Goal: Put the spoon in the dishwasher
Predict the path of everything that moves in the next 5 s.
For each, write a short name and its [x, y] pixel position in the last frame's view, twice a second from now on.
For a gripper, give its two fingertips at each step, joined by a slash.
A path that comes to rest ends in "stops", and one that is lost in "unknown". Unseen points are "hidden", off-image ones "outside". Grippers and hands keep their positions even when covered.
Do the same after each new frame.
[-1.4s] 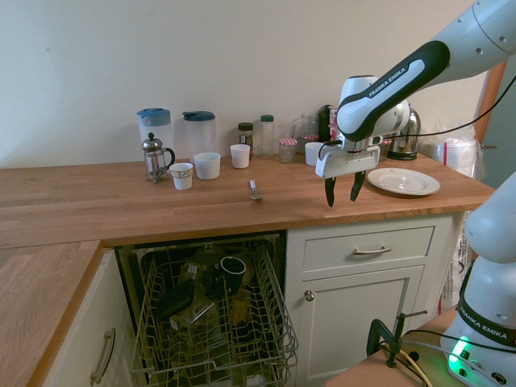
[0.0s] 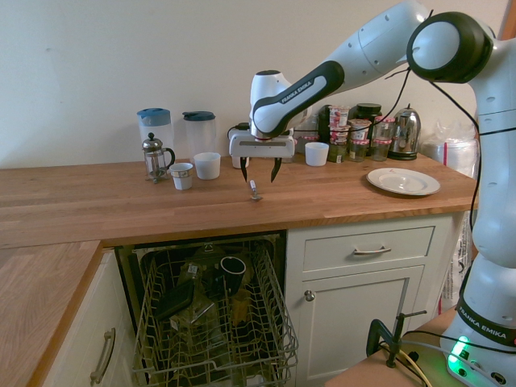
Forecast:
metal spoon with white handle: [255, 191] [255, 191] [255, 191] [255, 191] [255, 191] [258, 191] [260, 189] [251, 207] [246, 229] [249, 260] [252, 291]
robot gripper with black fingers: [246, 181]/[272, 182] [240, 188]/[265, 188] [242, 190]/[264, 190] [244, 192]/[263, 192] [249, 193]/[262, 193] [256, 192]/[260, 192] [258, 187]/[262, 187] [248, 204]/[252, 204] [242, 224]/[246, 225] [245, 256]/[249, 256] [249, 287]/[253, 287]

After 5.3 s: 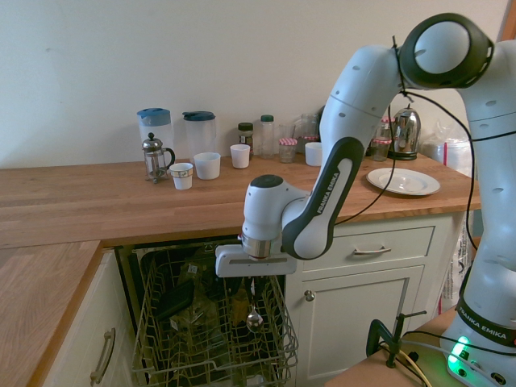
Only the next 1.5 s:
metal spoon with white handle: [253, 307] [247, 318] [244, 328] [239, 334]
robot gripper with black fingers: [251, 304]/[255, 304] [245, 315]/[250, 315] [233, 316]/[254, 316] [223, 307]/[258, 306]

